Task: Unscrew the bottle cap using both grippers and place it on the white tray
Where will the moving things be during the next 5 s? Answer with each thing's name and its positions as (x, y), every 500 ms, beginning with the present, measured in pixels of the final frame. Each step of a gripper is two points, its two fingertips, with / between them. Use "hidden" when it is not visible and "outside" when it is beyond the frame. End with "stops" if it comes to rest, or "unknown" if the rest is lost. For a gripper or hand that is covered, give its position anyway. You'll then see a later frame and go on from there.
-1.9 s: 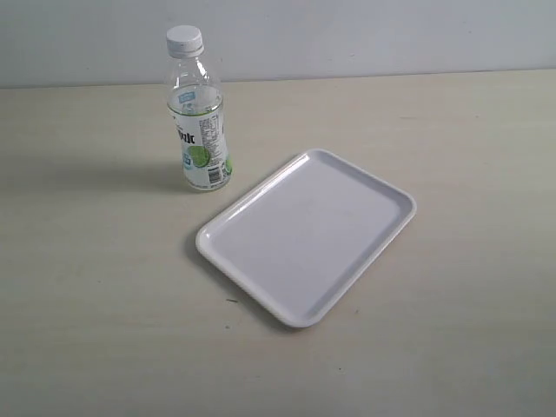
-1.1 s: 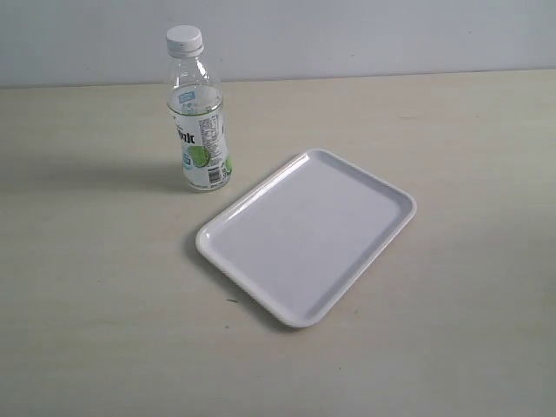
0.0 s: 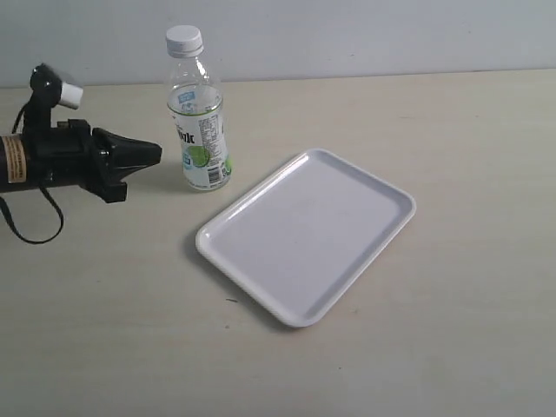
robot's left gripper: (166, 147)/(166, 148) (179, 169)/(180, 171) (180, 121)/(208, 158) (198, 126)/(228, 160) (198, 130)/(228, 161) (203, 126)/(233, 158) (205, 128)/(234, 160) (201, 124)/(231, 153) (202, 121)/(232, 150) (198, 117)/(230, 144) (199, 116)/(236, 145)

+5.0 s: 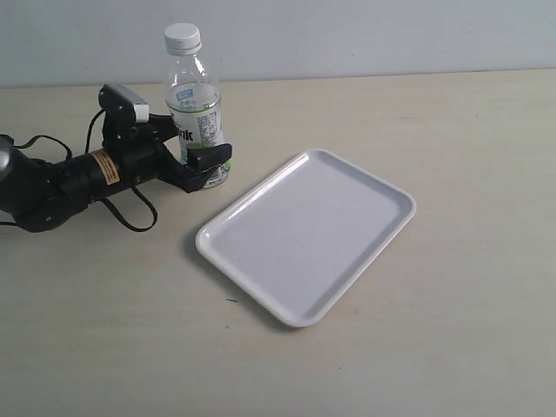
clear plastic bottle with lime label: (196, 118) (196, 118) (196, 118) (196, 118) (196, 118) (195, 118) (200, 121) (208, 125) stops
white bottle cap: (182, 36) (182, 36) (182, 36) (182, 36) (182, 36) (181, 36) (187, 40) (195, 45) stops
robot's left gripper: (199, 116)/(236, 145) (197, 114)/(235, 142) (197, 118)/(235, 145) (200, 123)/(238, 152) (208, 123)/(247, 151) (211, 127)/(239, 147) (224, 134)/(249, 157) (227, 136)/(251, 161) stops
robot's right gripper: outside outside outside outside outside outside outside outside outside outside (345, 34)/(357, 28)

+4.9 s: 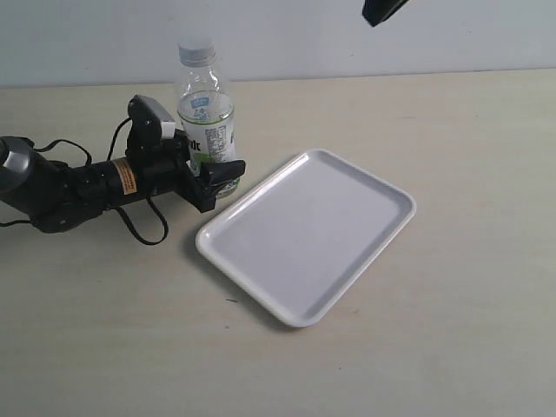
white bottle cap: (197, 46) (197, 47) (204, 50) (207, 51) (207, 51) (207, 51) (209, 51) (212, 50) (213, 49) (206, 50) (205, 50)
robot's right gripper: (370, 23)/(378, 18) (249, 36)/(280, 18) (192, 43)/(234, 25) (195, 53)/(240, 36) (208, 53)/(252, 35) (190, 53)/(236, 31) (186, 59)/(226, 42) (187, 60)/(227, 42) (191, 59)/(220, 44) (192, 69)/(209, 43) (166, 30)/(208, 9)

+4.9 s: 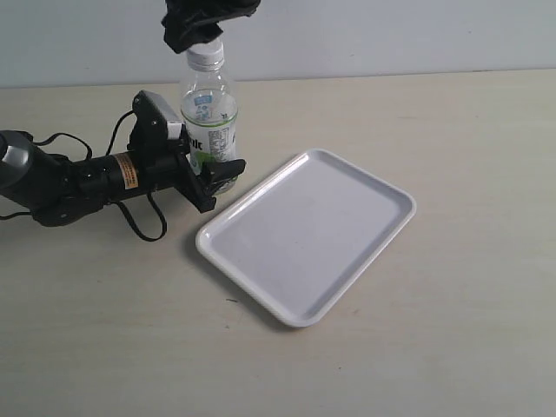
robot's right gripper: (171, 46)/(206, 20) (192, 42)/(241, 31) (182, 43)/(232, 35) (176, 56)/(223, 47) (182, 60)/(223, 49) (183, 51)/(224, 41) (183, 57)/(225, 46) (184, 58)/(223, 47) (189, 59)/(220, 46) (199, 72)/(212, 43) (213, 74)/(208, 37)

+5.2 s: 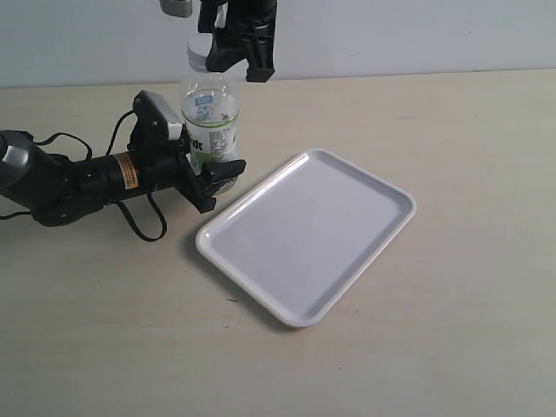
white bottle cap: (206, 50) (205, 49) (204, 48) (204, 48) (204, 48) (204, 48) (205, 49) (206, 49) (205, 48) (203, 48) (200, 40)
robot's right gripper: (216, 73)/(208, 36) (219, 82)/(209, 33) (216, 70)/(215, 20) outside (177, 26)/(238, 20) (171, 52)/(230, 47) (177, 57)/(226, 52) (184, 58)/(220, 51) (191, 68)/(211, 44) (201, 77)/(203, 43) (204, 74)/(200, 39)

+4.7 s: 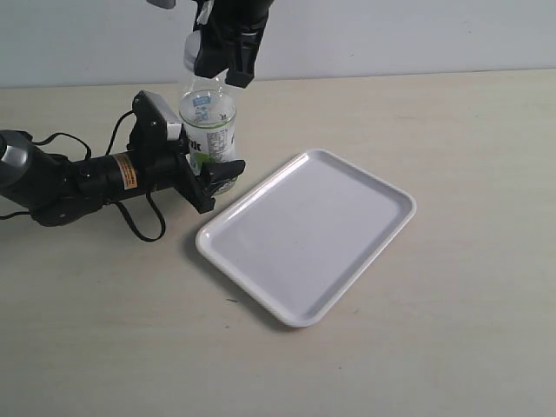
clear plastic bottle with lime label: (208, 124) (208, 123) (208, 123) (208, 123) (210, 124) (211, 124) (211, 124) (211, 124) (207, 123) (204, 122) (194, 116)
white bottle cap: (202, 48) (199, 36) hidden (301, 66) (302, 171) (304, 229) stops
robot's left gripper: (230, 135)/(252, 166) (230, 135)/(252, 165) (230, 135)/(252, 165) (230, 135)/(252, 165) (233, 136)/(254, 167) (233, 138)/(254, 168) (233, 138)/(254, 168) (233, 138)/(254, 168) (230, 135)/(253, 163) (217, 126)/(255, 162) (189, 131)/(225, 161)
robot's right gripper: (203, 76)/(202, 42) (199, 61)/(197, 25) (212, 6)/outside (275, 87)/(301, 63) (302, 224)/(325, 200) (295, 254)/(317, 234) (286, 236)/(309, 218) (282, 240)/(311, 217) (269, 175)/(310, 146) (268, 153)/(311, 124) (268, 153)/(311, 124)

